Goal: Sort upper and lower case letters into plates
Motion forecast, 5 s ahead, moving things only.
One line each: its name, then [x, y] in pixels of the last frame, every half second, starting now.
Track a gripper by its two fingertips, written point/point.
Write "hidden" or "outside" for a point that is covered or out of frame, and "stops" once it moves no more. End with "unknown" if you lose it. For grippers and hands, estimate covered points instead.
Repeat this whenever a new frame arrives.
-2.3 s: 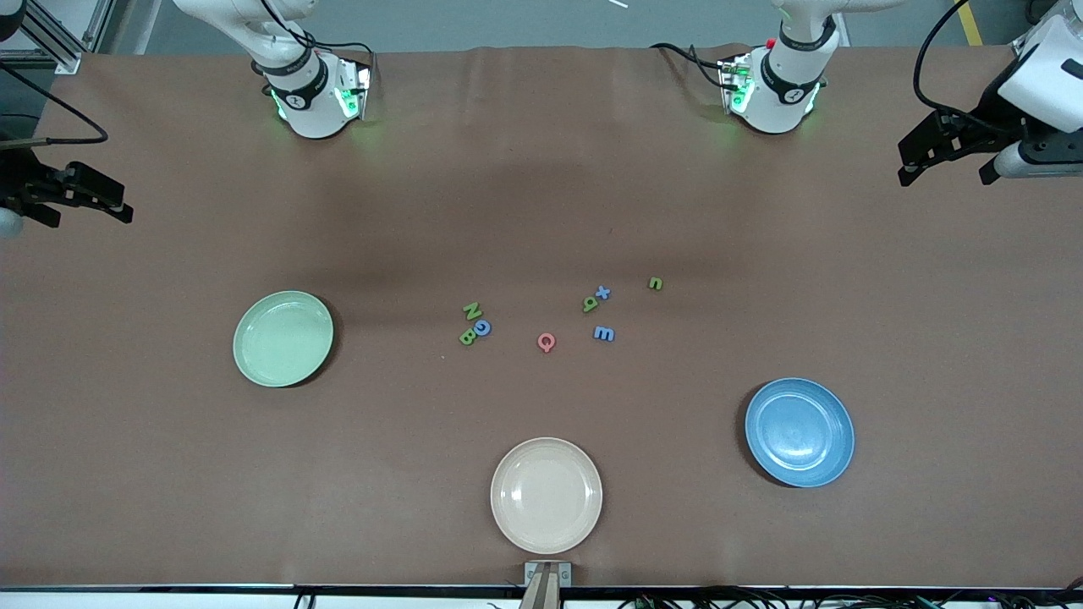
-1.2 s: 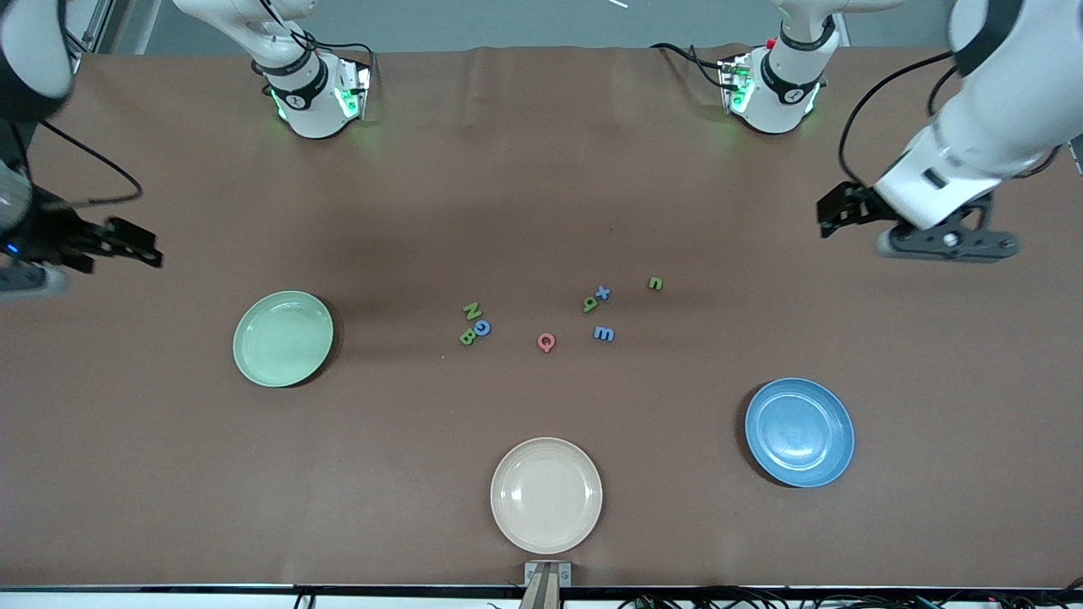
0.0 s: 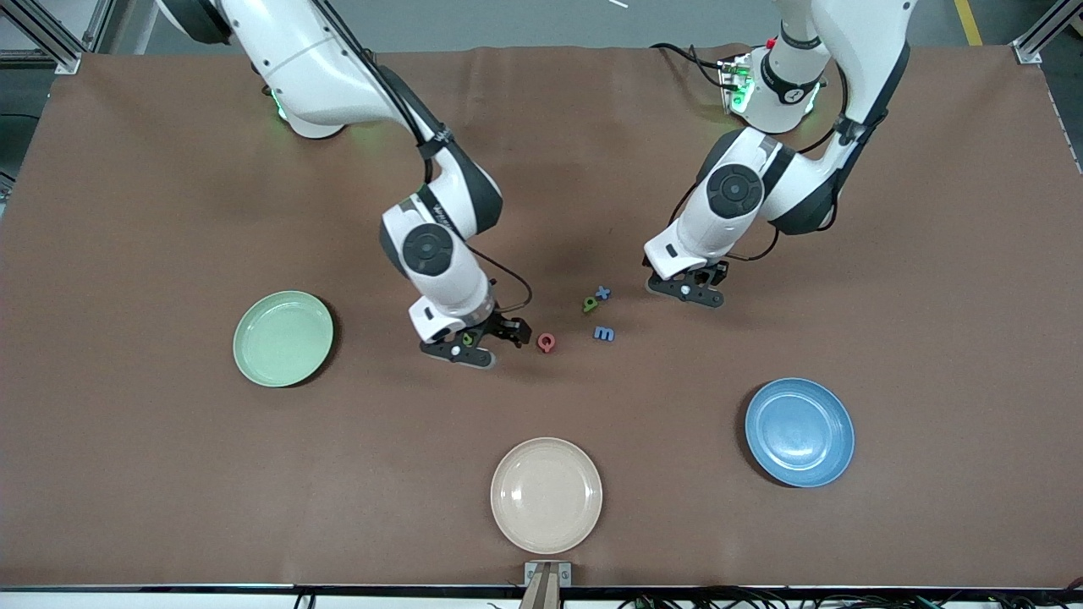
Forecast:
red letter Q: [545, 342] [545, 342] hidden hidden hidden hidden hidden hidden hidden hidden [296, 323]
robot's left gripper: [656, 267]/[694, 276] [652, 267]/[682, 275] [650, 267]/[674, 273] [647, 266]/[667, 272] [647, 272]/[664, 277] [661, 293]/[673, 295] [745, 377]/[760, 378] [780, 405]/[793, 406] [753, 408]/[797, 410] [628, 361]/[675, 362] [585, 322]/[628, 322]
robot's right gripper: [476, 334]/[519, 342] [512, 340]/[554, 350] [523, 340]/[559, 350] [532, 338]/[557, 345] [538, 340]/[554, 344] [429, 370]/[448, 373] [282, 341]/[299, 340] [272, 327]/[288, 325] [281, 329]/[312, 327] [376, 328]/[418, 336] [445, 326]/[483, 344]

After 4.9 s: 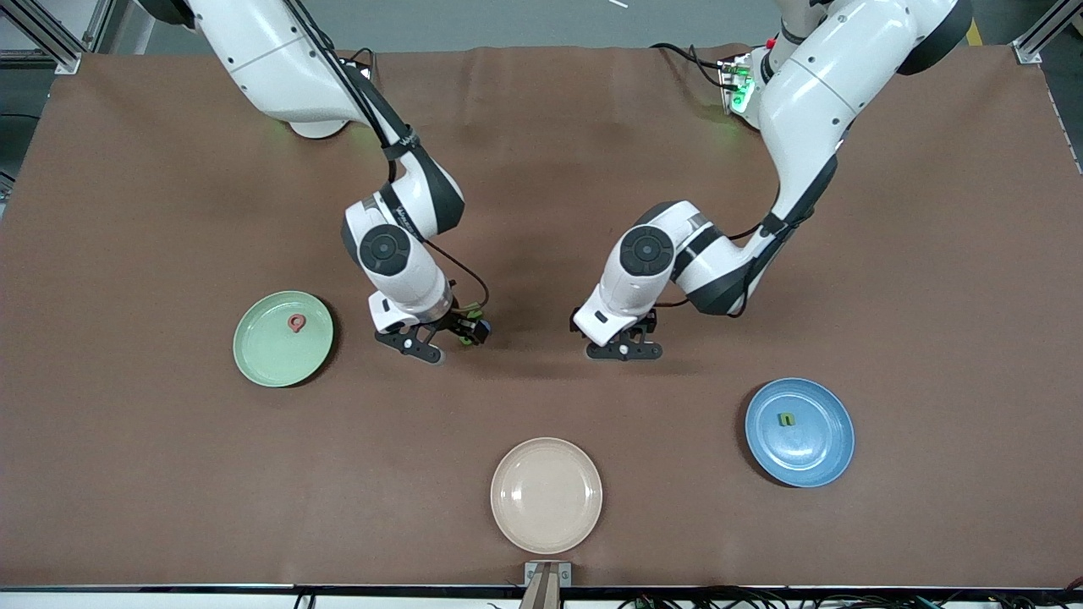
green letter B: [467, 337] [467, 337] [467, 337] hidden hidden hidden hidden [303, 342] stops
robot's left gripper: [586, 328]/[630, 328] [593, 324]/[630, 326] [594, 326]/[625, 329] [602, 332]/[621, 334] [706, 393]/[727, 394] [798, 407]/[826, 409] [739, 398]/[788, 401] [658, 346]/[703, 351] [612, 300]/[652, 307] [588, 278]/[623, 286] [589, 278]/[619, 286]
robot's right gripper: [438, 325]/[477, 340] [456, 327]/[487, 345] [464, 331]/[479, 340] [451, 334]/[461, 340] [332, 341]/[345, 344] [289, 338]/[301, 339] [291, 336]/[320, 339] [376, 332]/[415, 346] [460, 322]/[501, 329] [469, 325]/[499, 328] [448, 337]/[465, 339]

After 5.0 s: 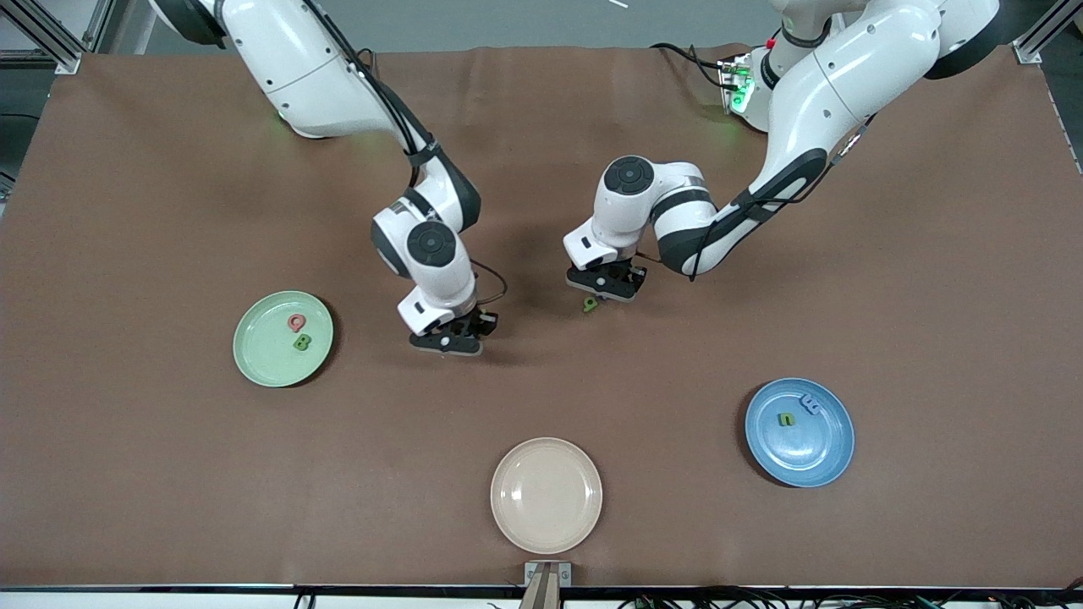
green letter N: hidden hidden [476, 313] [476, 313] [476, 313] [476, 313] [476, 313] [472, 315] [460, 322] [357, 336] [275, 350]
blue letter x: [602, 293] hidden hidden hidden [704, 376] hidden [764, 406] stops
robot's left gripper: [589, 278]/[620, 286] [591, 278]/[616, 285] [597, 282]/[612, 286] [616, 310]/[629, 313] [727, 380]/[741, 381] [785, 397]/[812, 400] [732, 377]/[780, 382] [617, 323]/[662, 318] [577, 296]/[615, 278] [576, 304]/[606, 279] [580, 313]/[605, 290]
robot's right gripper: [457, 335]/[473, 337] [342, 349]/[360, 349] [267, 334]/[284, 331] [258, 333]/[294, 327] [331, 331]/[374, 335] [435, 313]/[476, 324] [461, 303]/[495, 323] [470, 306]/[490, 320] [466, 313]/[478, 321] [345, 336]/[360, 340] [257, 349]/[272, 351]

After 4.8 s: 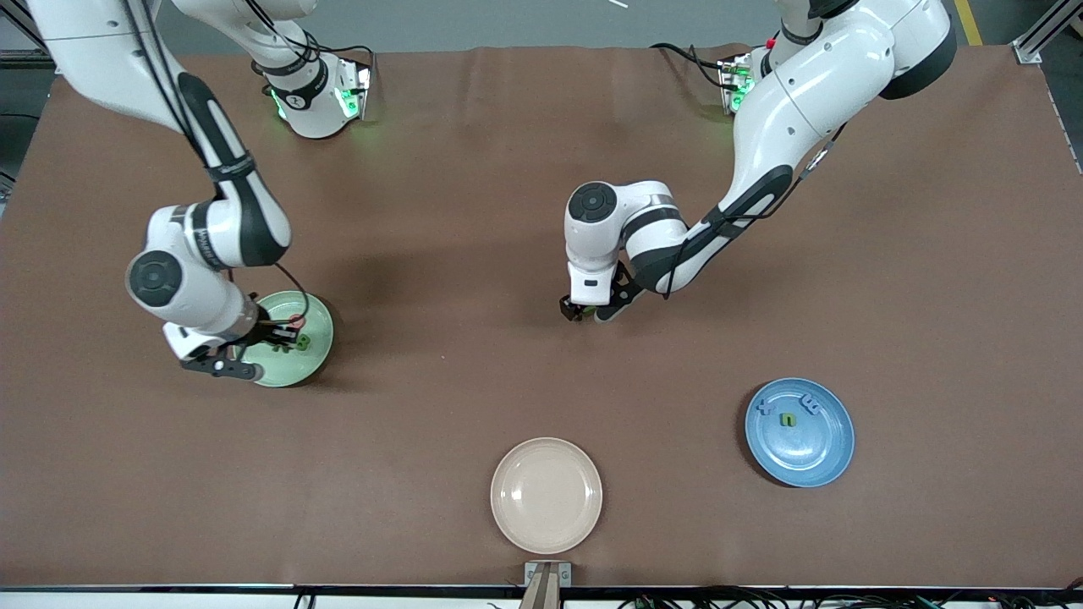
green letter p: [589, 304] hidden hidden hidden hidden hidden hidden [792, 399] stops
robot's left gripper: [580, 310]/[606, 287] [580, 311]/[601, 293] [582, 308]/[594, 297] [606, 348]/[619, 337] [702, 400]/[718, 389] [772, 411]/[790, 402] [781, 409]/[814, 395] [787, 399]/[837, 385] [875, 368]/[933, 361] [887, 345]/[955, 338] [877, 308]/[952, 299]
robot's right gripper: [277, 342]/[292, 344] [268, 355]/[283, 356] [253, 354]/[290, 358] [196, 326]/[246, 331] [108, 289]/[170, 292] [66, 295]/[130, 299] [83, 299]/[146, 300] [113, 289]/[174, 293] [86, 242]/[148, 249] [80, 216]/[144, 222] [67, 199]/[131, 206]

